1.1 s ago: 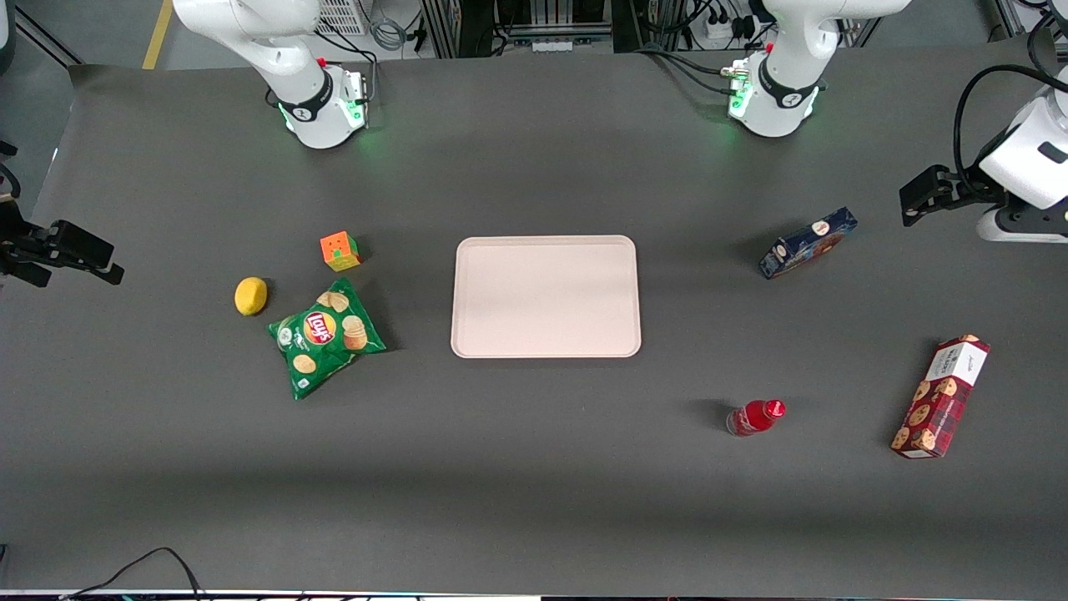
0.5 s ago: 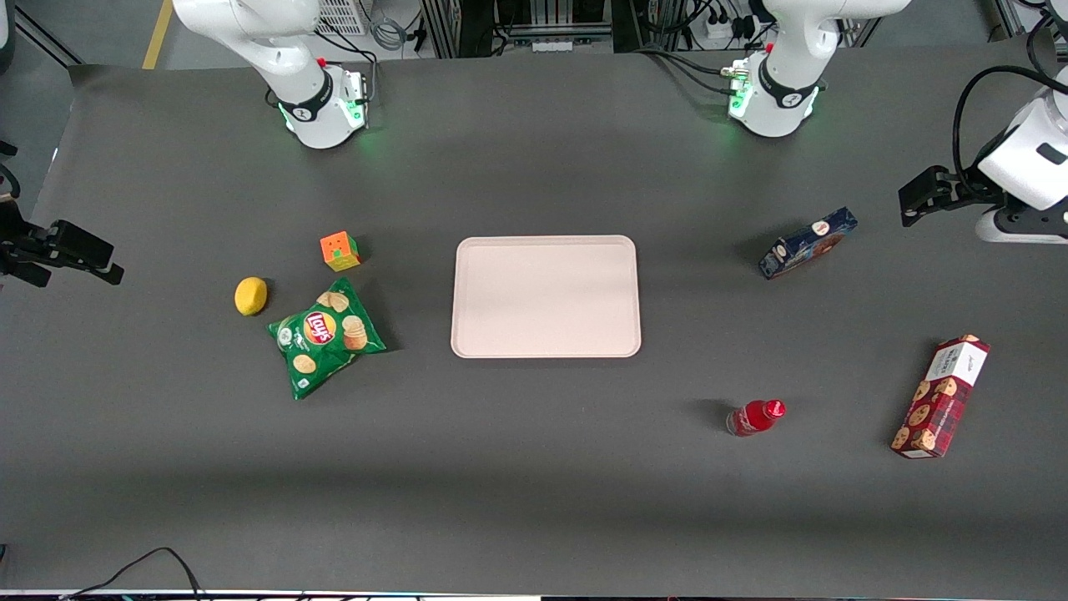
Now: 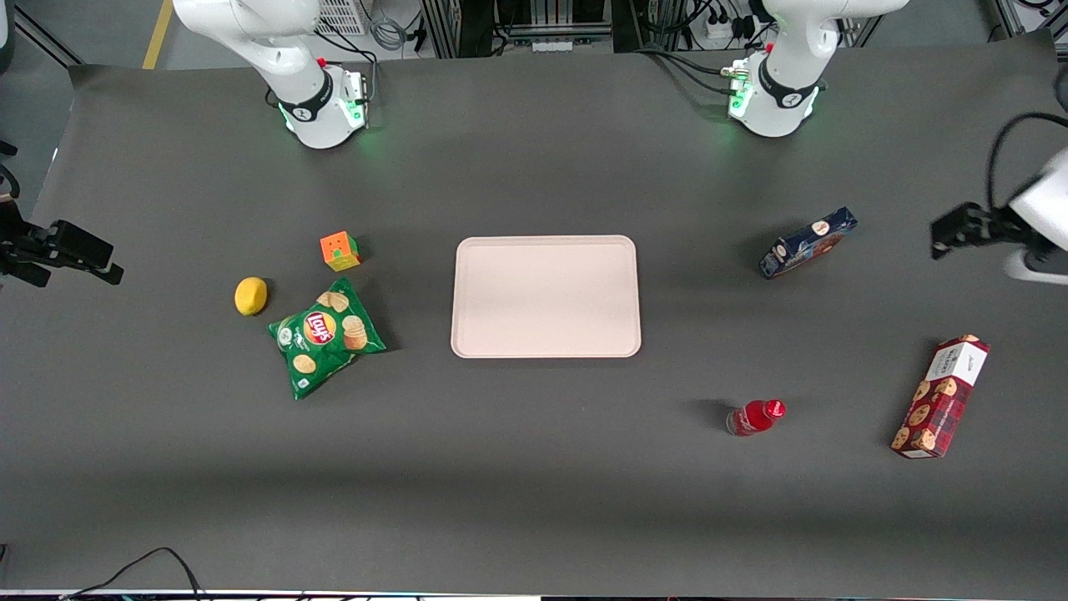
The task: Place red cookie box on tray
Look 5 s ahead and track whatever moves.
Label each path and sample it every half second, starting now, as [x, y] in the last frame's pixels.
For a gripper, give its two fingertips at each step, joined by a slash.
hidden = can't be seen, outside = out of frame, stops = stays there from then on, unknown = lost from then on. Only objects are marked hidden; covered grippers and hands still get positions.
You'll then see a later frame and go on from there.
red cookie box: [940, 396] [940, 396] [940, 396] [940, 396] [940, 396] [937, 390] [933, 377] [929, 365] [872, 311] [747, 269] [656, 265]
gripper: [940, 256]/[1015, 264] [999, 307]/outside [953, 355]/[1014, 376] [932, 369]/[986, 392] [913, 372]/[960, 396] [920, 387]/[940, 398] [923, 396]/[938, 404] [919, 368]/[935, 374] [858, 304]/[875, 307] [727, 261]/[744, 261] [638, 264]/[653, 264]

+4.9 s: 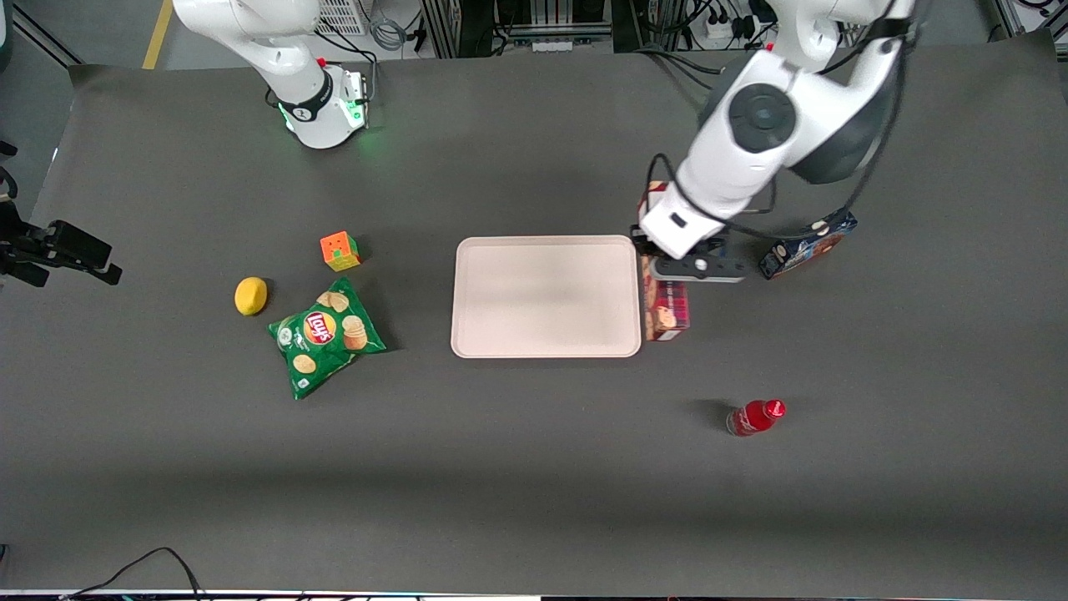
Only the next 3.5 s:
red cookie box: [664, 264] [634, 270] [618, 277] [622, 287] stops
gripper: [650, 261]/[666, 261] [624, 265]/[638, 265] [606, 274]/[620, 273] [611, 281]/[624, 281] [614, 295]/[627, 294] [603, 294]/[638, 293] [617, 314]/[664, 312] [744, 320]/[802, 320]

